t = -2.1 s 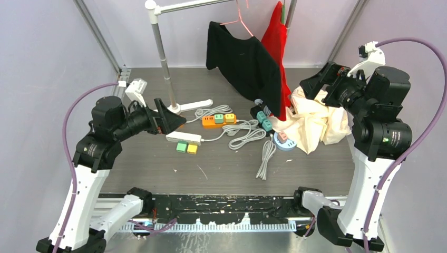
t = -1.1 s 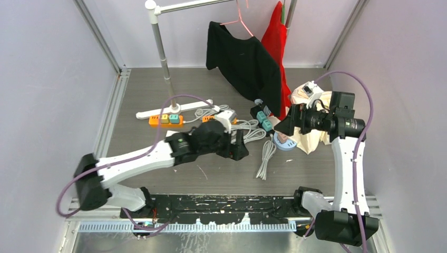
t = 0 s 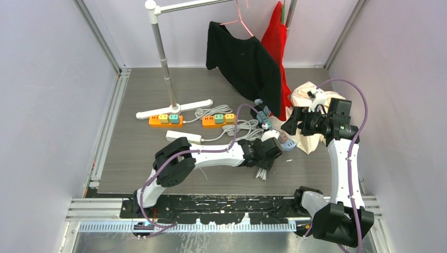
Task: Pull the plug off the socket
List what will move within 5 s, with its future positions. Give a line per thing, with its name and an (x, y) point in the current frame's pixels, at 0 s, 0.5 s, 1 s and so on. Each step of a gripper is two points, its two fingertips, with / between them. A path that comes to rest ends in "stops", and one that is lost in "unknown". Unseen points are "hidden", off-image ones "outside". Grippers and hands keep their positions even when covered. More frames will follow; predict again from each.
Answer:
black power strip: (263, 120) (262, 126) (258, 144) (254, 152) (254, 152) (254, 152) (255, 153) (256, 160) (254, 176) stops
teal plug: (261, 116) (261, 121) (259, 137) (254, 145) (254, 145) (254, 145) (255, 146) (256, 154) (255, 169) stops
teal plug: (267, 124) (263, 129) (251, 145) (245, 152) (245, 152) (246, 152) (247, 152) hidden hidden hidden (244, 173)
bundled grey cord of the black strip: (266, 159) (256, 162) (222, 174) (210, 178) (210, 178) (209, 180) (209, 180) (206, 181) (201, 184) stops
coiled grey cables: (244, 133) (241, 135) (230, 139) stops
robot's left gripper: (260, 160)/(269, 165) (257, 163)/(259, 164) (216, 175)/(217, 176) (209, 162)/(222, 175) (230, 154)/(242, 173) (234, 152)/(245, 168) (240, 154)/(252, 167) (245, 156)/(251, 163) (241, 174)/(243, 184) (243, 172)/(247, 187) (243, 170)/(247, 185)
robot's right gripper: (283, 127)/(298, 126) (283, 128)/(296, 126) (282, 131)/(295, 128) (273, 157)/(279, 141) (274, 168)/(274, 147) (275, 169)/(275, 148) (275, 170)/(274, 149) (274, 171)/(274, 149) (270, 179)/(266, 157) (263, 173)/(260, 159) (258, 174)/(255, 161)

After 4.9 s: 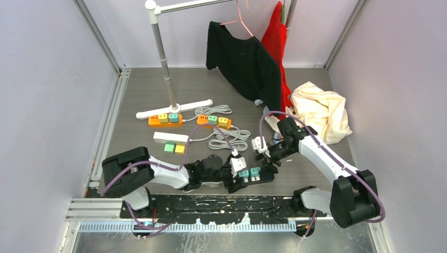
teal plug: (255, 171) (254, 171) (254, 171) (254, 171) (254, 169) (255, 168) (255, 168) (257, 170) (264, 154) (268, 138) (269, 128)
robot's left gripper: (243, 170)/(247, 185) (242, 171)/(247, 185) (242, 172)/(246, 185) (242, 173)/(246, 183) (243, 173)/(246, 183) (243, 171)/(247, 181) (245, 170)/(248, 179) (244, 169)/(248, 179) (240, 166)/(246, 180) (239, 160)/(247, 176) (236, 158)/(246, 173)
robot's right gripper: (259, 173)/(255, 160) (257, 175)/(254, 165) (256, 174)/(254, 166) (256, 173)/(254, 167) (255, 172)/(253, 166) (258, 172)/(255, 166) (258, 168)/(257, 162) (257, 175)/(255, 169) (265, 156)/(266, 150) (269, 136)/(272, 134) (271, 125)/(275, 125)

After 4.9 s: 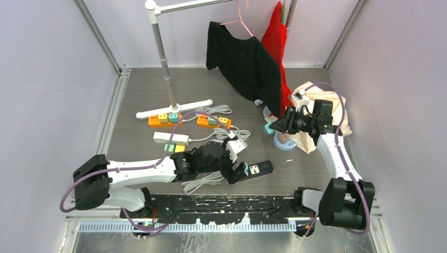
teal plug: (270, 128) (268, 127) (261, 126) (283, 128) (263, 135) (251, 138) (251, 138) hidden (200, 140) hidden (138, 147)
robot's left gripper: (237, 158)/(246, 174) (231, 155)/(241, 170) (222, 155)/(234, 169) (222, 153)/(235, 168) (232, 134)/(243, 141) (244, 136)/(260, 149) (243, 136)/(258, 147) (248, 138)/(255, 143) (185, 142)/(193, 142) (140, 147)/(145, 140) (135, 151)/(139, 143)
robot's right gripper: (270, 126)/(274, 126) (268, 124)/(272, 125) (260, 124)/(264, 125) (285, 125)/(288, 124) (265, 133)/(266, 134) (255, 134)/(256, 136) (254, 134)/(255, 136) (252, 134)/(255, 138) (259, 141)/(265, 139) (264, 139)/(270, 137) (264, 139)/(270, 137)

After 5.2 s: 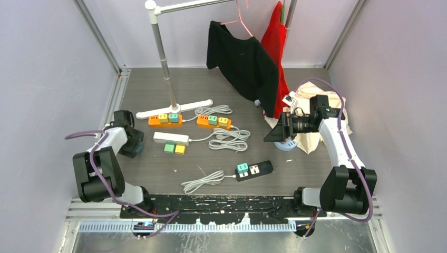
robot's left gripper: (134, 155)/(140, 142) (137, 151)/(144, 134) (199, 142)/(209, 143) (220, 166)/(226, 183) (233, 164)/(238, 181) (238, 163)/(243, 179) (240, 165)/(245, 179) (240, 164)/(246, 180) (242, 169)/(245, 178) stops
robot's right gripper: (264, 139)/(270, 137) (265, 143)/(270, 138) (267, 168)/(266, 149) (259, 173)/(253, 154) (246, 171)/(244, 158) (245, 173)/(242, 163) (244, 171)/(242, 165) (246, 172)/(244, 165) (246, 172)/(244, 165) stops

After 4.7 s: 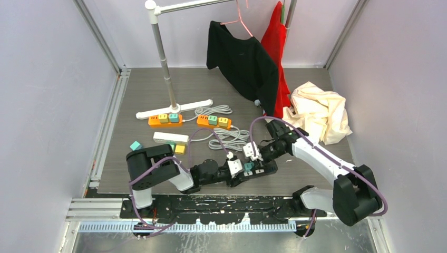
teal plug: (249, 166) (251, 165) (256, 157) (256, 150) (254, 146) hidden hidden hidden hidden hidden hidden
robot's left gripper: (245, 167)/(248, 176) (244, 167)/(248, 176) (237, 159)/(245, 177) (230, 146)/(242, 163) (231, 140)/(250, 149) (240, 144)/(258, 154) (249, 144)/(258, 149) (241, 147)/(249, 152) (213, 146)/(222, 149) (170, 143)/(179, 142) (145, 149)/(151, 144)
robot's right gripper: (251, 170)/(249, 164) (250, 168)/(248, 162) (262, 161)/(261, 155) (259, 152)/(258, 150) (256, 145)/(257, 144) (255, 145)/(257, 144) (255, 145)/(257, 144) (256, 147)/(258, 145) (257, 150)/(258, 146) stops

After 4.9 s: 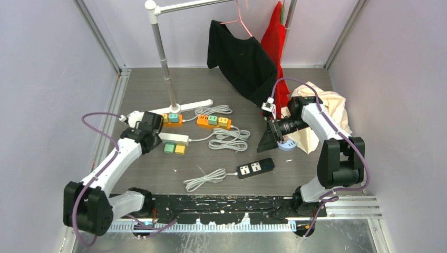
robot's left gripper: (147, 148)/(154, 143) (136, 152)/(140, 145) (133, 153)/(139, 141) (131, 155)/(140, 137) (132, 158)/(142, 139) (154, 142)/(165, 127) (183, 142)/(191, 140) (210, 154)/(221, 163) (219, 152)/(231, 167) (209, 149)/(224, 161) (209, 152)/(223, 164)
robot's right gripper: (257, 151)/(258, 146) (257, 151)/(258, 146) (258, 152)/(258, 147) (258, 152)/(258, 147) (258, 152)/(258, 147) (261, 156)/(263, 147) (266, 167)/(269, 151) (268, 169)/(269, 151) (263, 174)/(260, 155) (255, 179)/(249, 161) (253, 175)/(249, 164)

